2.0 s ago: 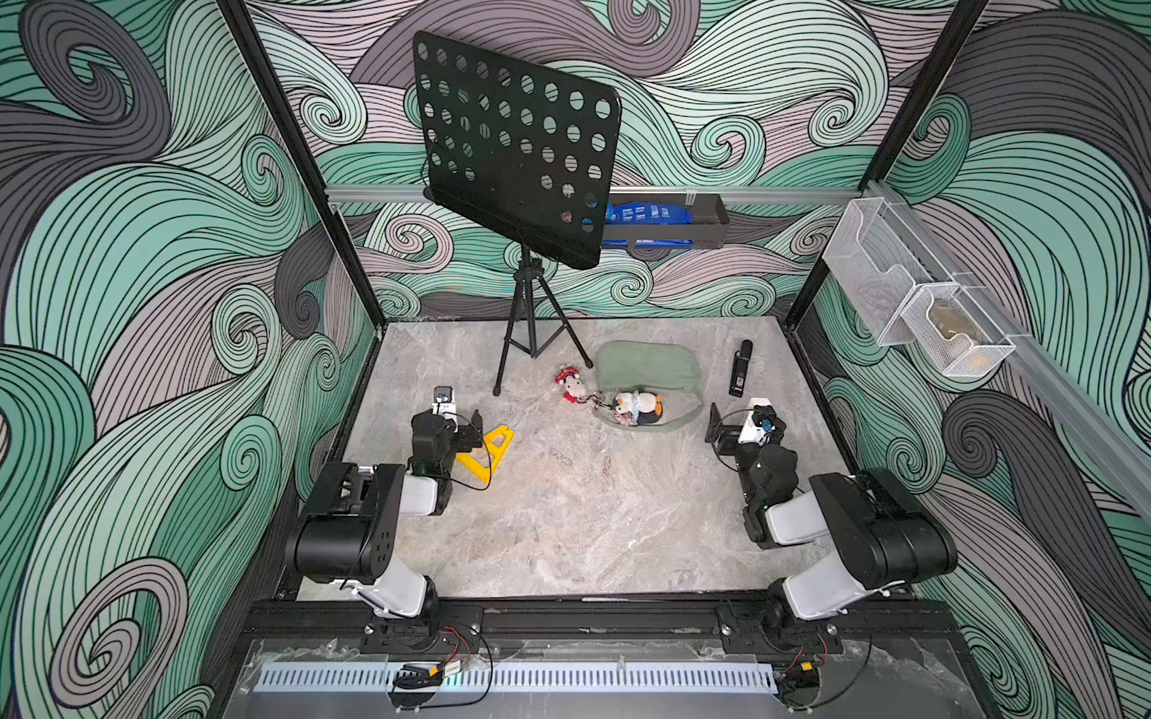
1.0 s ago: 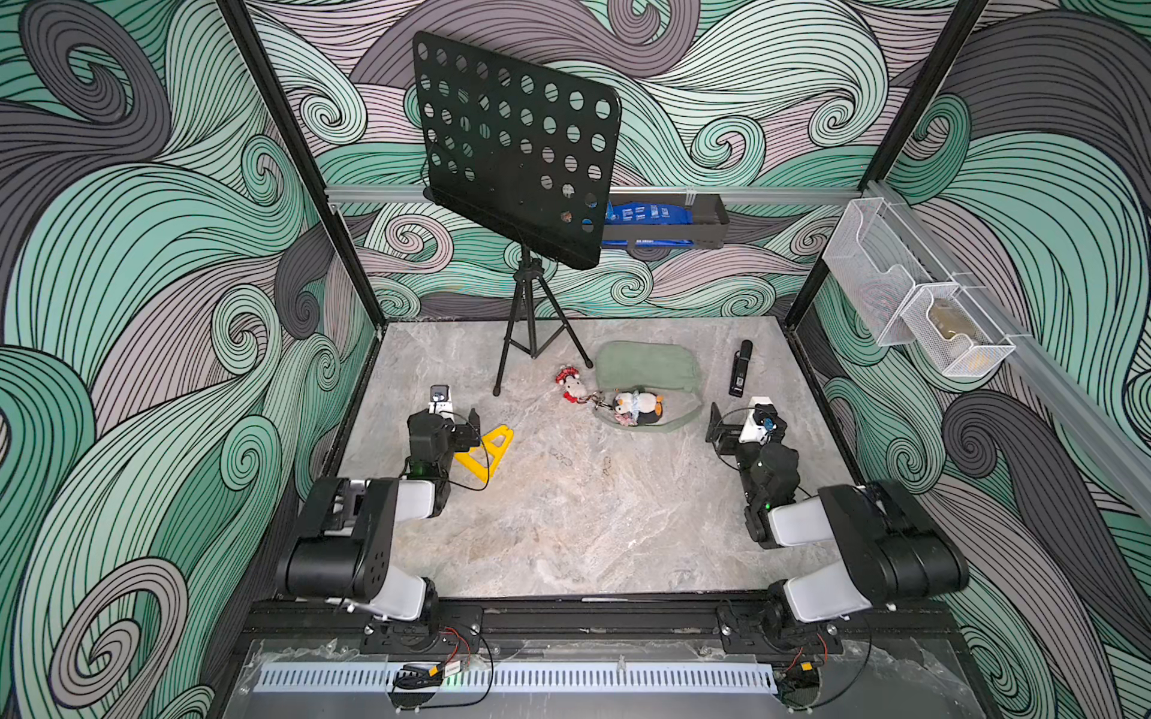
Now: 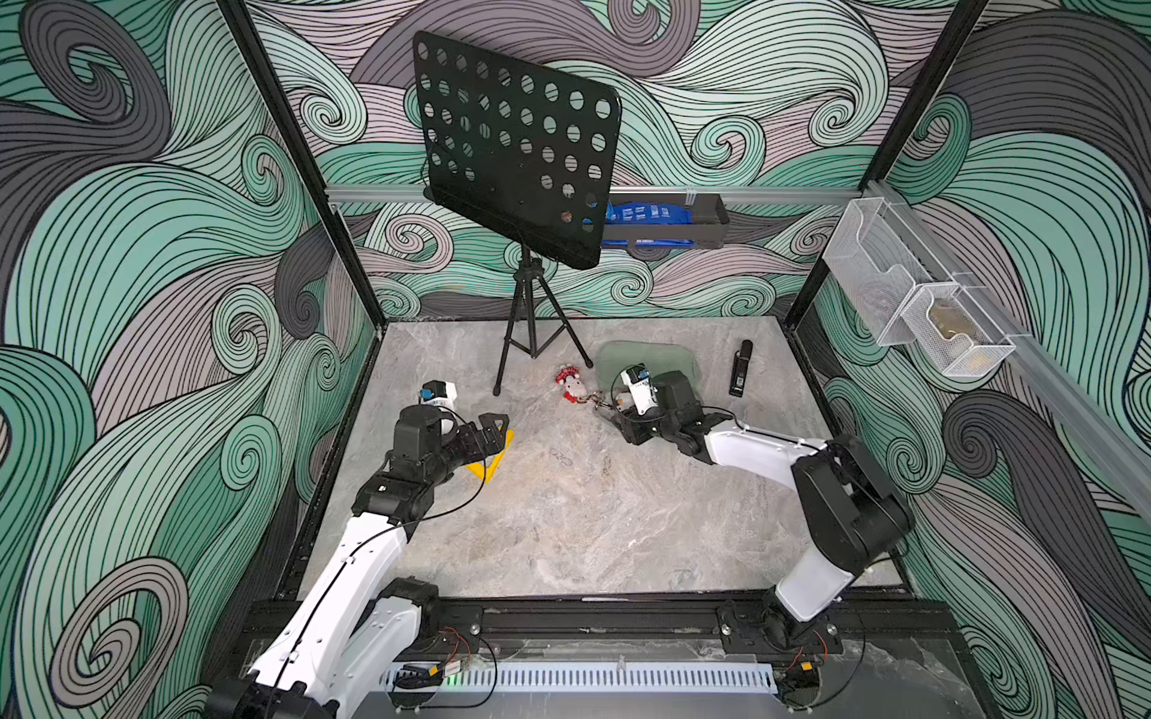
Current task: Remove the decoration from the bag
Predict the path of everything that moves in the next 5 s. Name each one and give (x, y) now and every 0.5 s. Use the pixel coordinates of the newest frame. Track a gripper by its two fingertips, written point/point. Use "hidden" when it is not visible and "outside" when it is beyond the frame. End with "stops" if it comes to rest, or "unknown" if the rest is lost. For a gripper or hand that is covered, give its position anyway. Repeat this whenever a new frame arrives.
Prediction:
green fabric bag: (647, 379) (647, 379) (647, 379) (645, 380) (632, 384) (654, 445) (661, 472) (675, 491) (672, 487) (686, 520) (691, 514)
penguin plush keychain: (637, 406) (637, 406) (637, 406) (635, 408) (624, 419) (601, 449) (601, 451) (600, 498) (597, 501) (604, 513) (610, 518)
red and white doll keychain: (572, 385) (572, 385) (572, 385) (572, 385) (572, 389) (570, 430) (589, 428) (579, 476) (582, 493) (590, 502) (580, 502)
robot's left gripper: (468, 431)/(506, 419) (479, 448)/(515, 437) (481, 448)/(517, 438) (484, 449)/(519, 439) (489, 441)/(523, 435) (498, 420)/(528, 427) (535, 411)/(557, 431) (572, 422)/(581, 442) (597, 445)/(599, 464) (612, 453)/(613, 472) (618, 455)/(618, 474)
robot's right gripper: (613, 420)/(630, 410) (619, 428)/(637, 418) (628, 427)/(648, 418) (622, 433)/(634, 427) (620, 406)/(621, 406) (626, 378)/(626, 377) (632, 395)/(632, 394) (639, 418)/(639, 417) (646, 430)/(645, 429) (651, 434)/(650, 433) (656, 443)/(655, 442)

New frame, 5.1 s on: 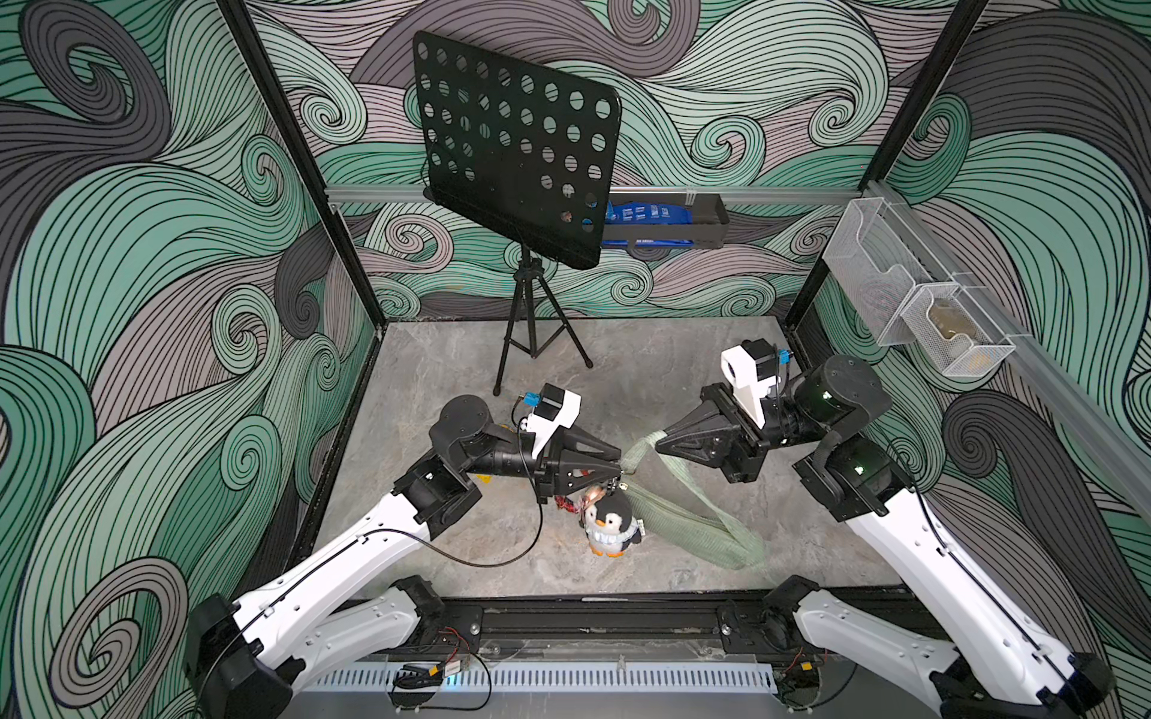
green fabric bag: (692, 512) (692, 509) (610, 478) (586, 495) (602, 482) (596, 492) (580, 482) (593, 489) (596, 474) (596, 478) (583, 481)
penguin plush keychain: (611, 519) (615, 523) (608, 499) (637, 473) (620, 501) (641, 496) (623, 498) (628, 492) (616, 483) stops
red and white doll keychain: (577, 502) (575, 502) (554, 509) (610, 513) (570, 502) (599, 516) (574, 510) (583, 504) stops
robot's left gripper: (619, 456)/(619, 471) (618, 465)/(618, 467) (599, 444)/(599, 446) (606, 428)/(606, 430) (613, 438)/(613, 440) (613, 439)/(613, 441) (613, 438)/(613, 440) (604, 413)/(613, 450) (589, 421)/(603, 460) (597, 423)/(609, 451) (601, 430)/(607, 446)
robot's right gripper: (656, 444)/(655, 443) (662, 439)/(661, 438) (672, 435)/(670, 420) (671, 453)/(654, 412) (645, 449)/(629, 416) (624, 440)/(619, 427) (621, 441)/(617, 432) (615, 430)/(614, 427) (619, 417)/(618, 413) stops

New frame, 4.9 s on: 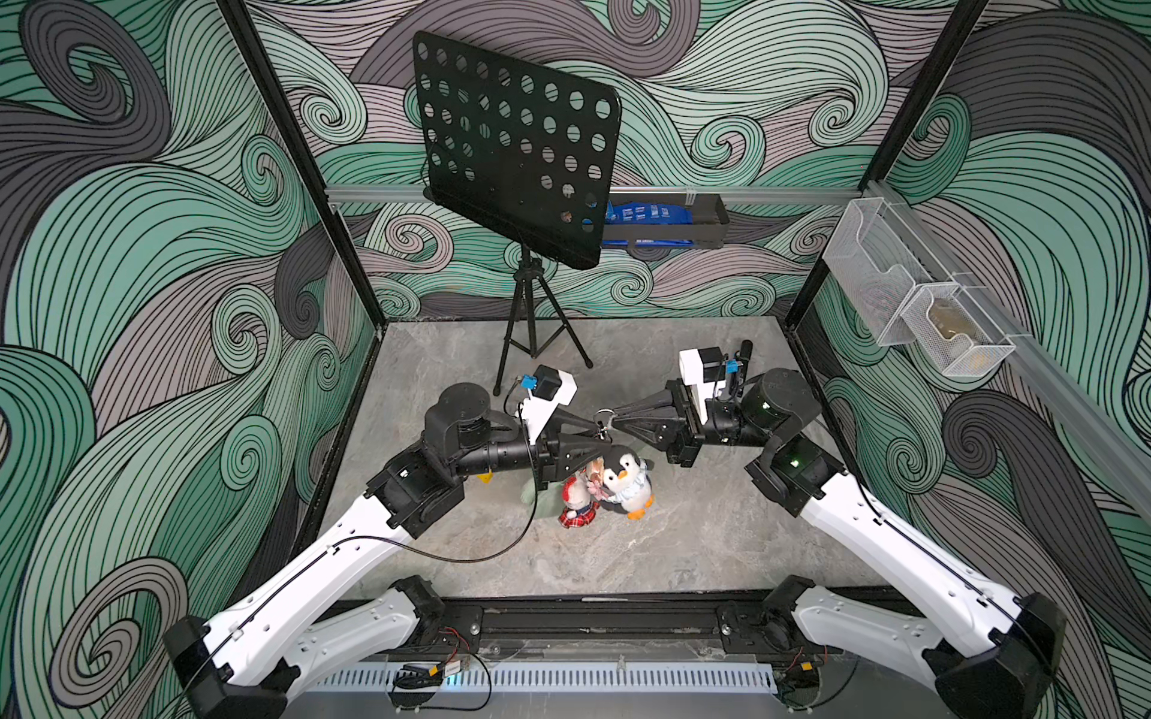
green fabric bag: (579, 482) (593, 479) (598, 477) (600, 476) (601, 475) (601, 478) (608, 478) (629, 489) (650, 499) stops
penguin plush keychain: (626, 482) (617, 486) (619, 486) (622, 484) (625, 481) (630, 480) (622, 482) (612, 483) stops
red and white doll keychain: (579, 498) (573, 495) (574, 493) (576, 492) (579, 491) (585, 491) (582, 483) (585, 478) (589, 474) stops
robot's right gripper: (613, 420)/(612, 416) (614, 424)/(613, 421) (617, 425)/(617, 421) (621, 418)/(621, 415) (621, 420)/(621, 416) (624, 418)/(624, 415) (625, 417)/(625, 414) (630, 422)/(630, 418) (639, 431)/(639, 427) stops

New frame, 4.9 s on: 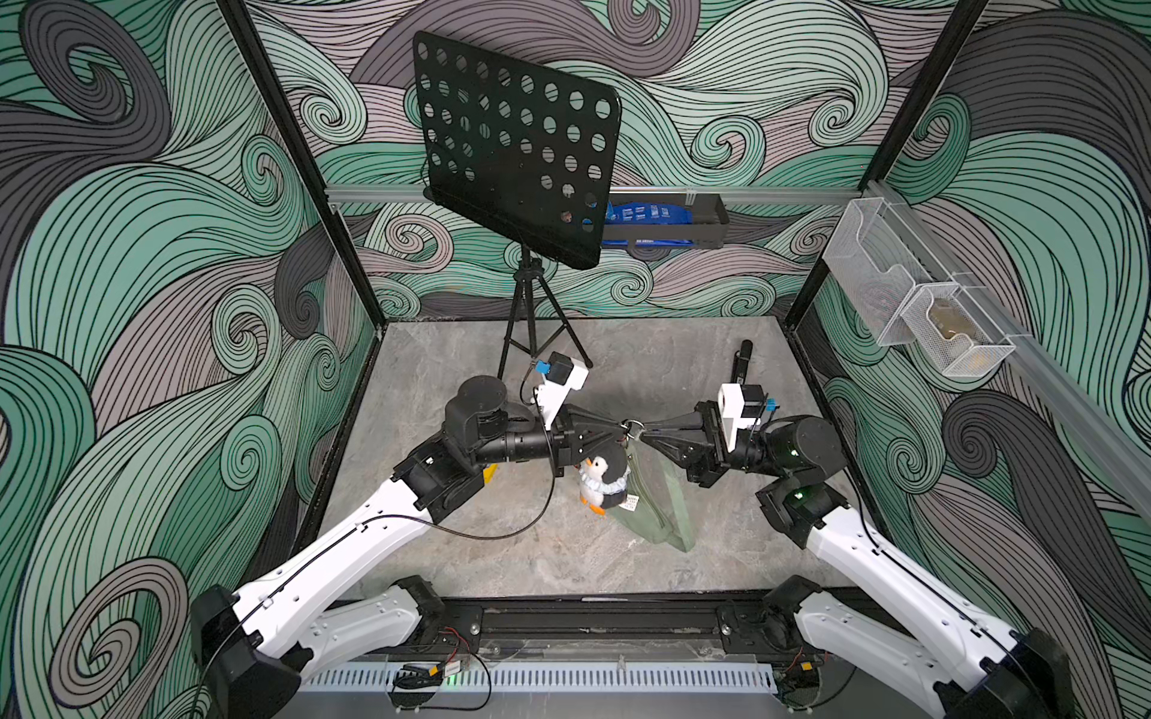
green fabric bag: (653, 500) (657, 501) (651, 499) (640, 495) (629, 491) (627, 490) (640, 492) (653, 494) (644, 476) (626, 465) (616, 451)
penguin plush keychain: (604, 478) (606, 476) (607, 477) (618, 491) (630, 504) (639, 514) (644, 518) (649, 522) (632, 492) (609, 466) (600, 451)
red and white doll keychain: (593, 467) (588, 466) hidden hidden hidden (591, 511) (595, 507) (599, 503) (588, 478) (572, 459) (564, 442)
robot's left gripper: (617, 426)/(619, 429) (616, 422)/(618, 425) (596, 417)/(609, 435) (588, 414)/(601, 438) (603, 428)/(608, 455) (601, 440)/(609, 473) (573, 458)/(587, 494) (572, 476)/(573, 476) (549, 438)/(566, 462) (554, 394)/(578, 423) (579, 398)/(601, 428)
robot's right gripper: (641, 435)/(641, 431) (638, 431)/(638, 427) (643, 428)/(642, 424) (646, 436)/(645, 433) (639, 439)/(636, 436) (645, 452)/(643, 449) (648, 456)/(645, 453) (661, 449)/(659, 446) (646, 410)/(645, 405) (616, 396)/(616, 392) (614, 388)/(616, 384)

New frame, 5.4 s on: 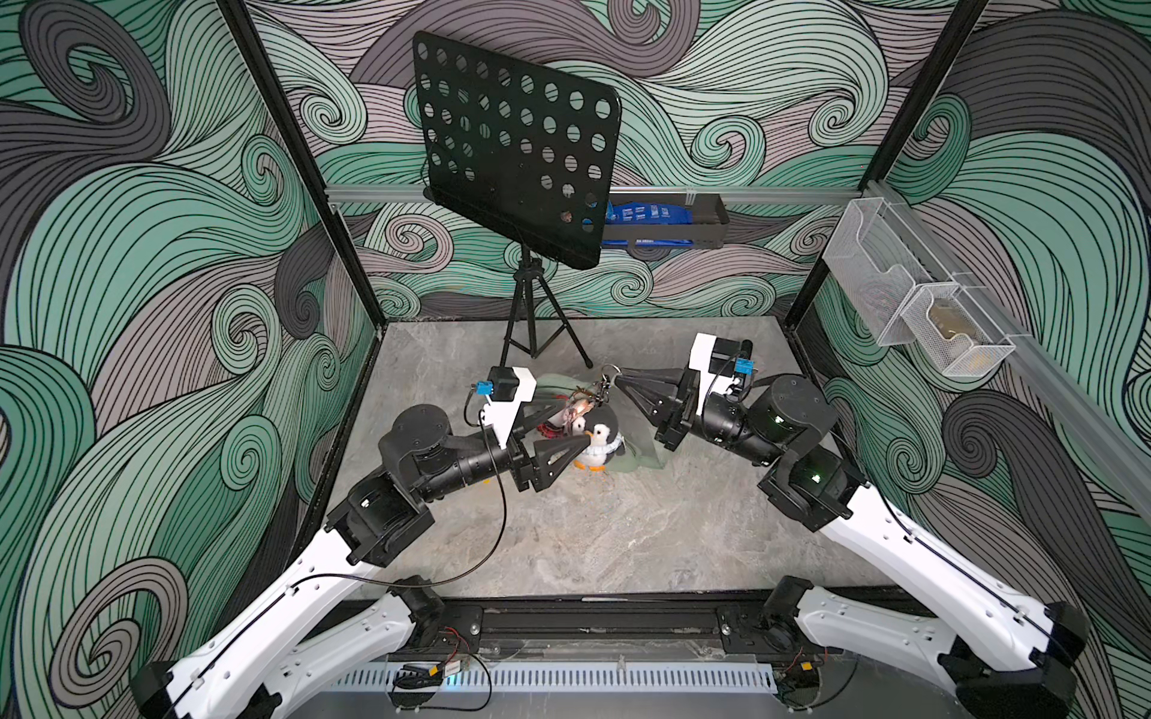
green fabric bag: (610, 431) (609, 437) (616, 447) (631, 473) (624, 505) (635, 530) (629, 534) stops
penguin plush keychain: (597, 437) (602, 433) (598, 430) (584, 436) (585, 448) (599, 478) (590, 497) (587, 484) stops
red and white doll keychain: (561, 422) hidden hidden (590, 467) (629, 509) (659, 523) stops
robot's left gripper: (566, 404)/(589, 438) (589, 421)/(609, 445) (577, 423)/(582, 428) (565, 422)/(570, 428) (547, 430)/(560, 450) (541, 419)/(565, 471) (595, 437)/(603, 475) (601, 436)/(607, 476) (603, 439)/(608, 476) (606, 438)/(611, 473) (609, 447)/(611, 463)
robot's right gripper: (617, 377)/(619, 374) (609, 378)/(611, 375) (623, 374)/(625, 371) (633, 401)/(634, 397) (626, 433)/(626, 429) (629, 448)/(627, 445) (629, 460)/(628, 456) (626, 441)/(624, 437) stops

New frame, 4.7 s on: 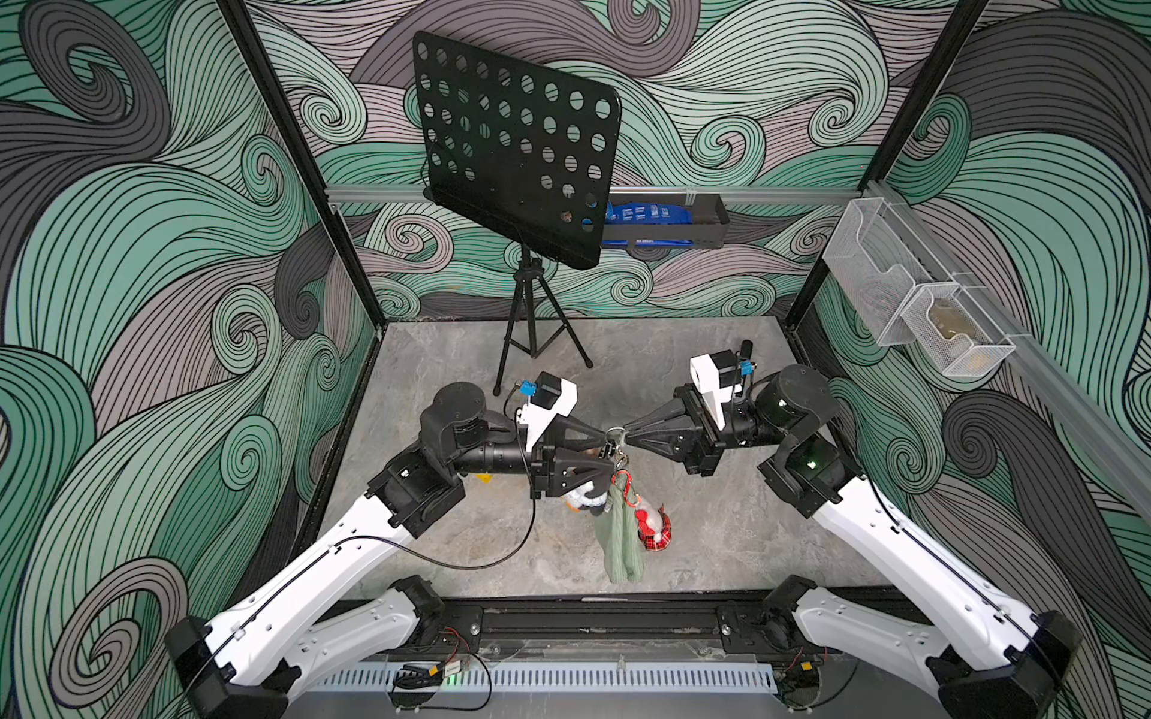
green fabric bag: (621, 530) (628, 523) (629, 528) (631, 527) (624, 532) (631, 528) (603, 528) (596, 514) (590, 502) (579, 505) (602, 464)
penguin plush keychain: (588, 484) (588, 480) (588, 485) (593, 484) (592, 482) (593, 476) (592, 464) (583, 455) (574, 446) (545, 475) (532, 466)
red and white doll keychain: (651, 523) (658, 512) (660, 510) (660, 516) (655, 525) (660, 518) (634, 530) (625, 516) (617, 503) (604, 509) (619, 475)
robot's left gripper: (608, 441)/(612, 468) (609, 449)/(611, 461) (612, 448)/(614, 460) (613, 441)/(616, 461) (612, 448)/(614, 458) (614, 448)/(615, 454) (611, 440)/(613, 444) (602, 435)/(604, 439) (590, 429)/(592, 433) (578, 415)/(593, 442) (563, 410)/(582, 432)
robot's right gripper: (626, 435)/(625, 432) (626, 435)/(625, 431) (630, 440)/(629, 436) (632, 444)/(631, 440) (632, 443)/(631, 439) (631, 445)/(630, 441) (625, 436)/(624, 432) (610, 427)/(610, 424) (598, 423)/(598, 420) (612, 423)/(610, 421) (631, 402)/(630, 400)

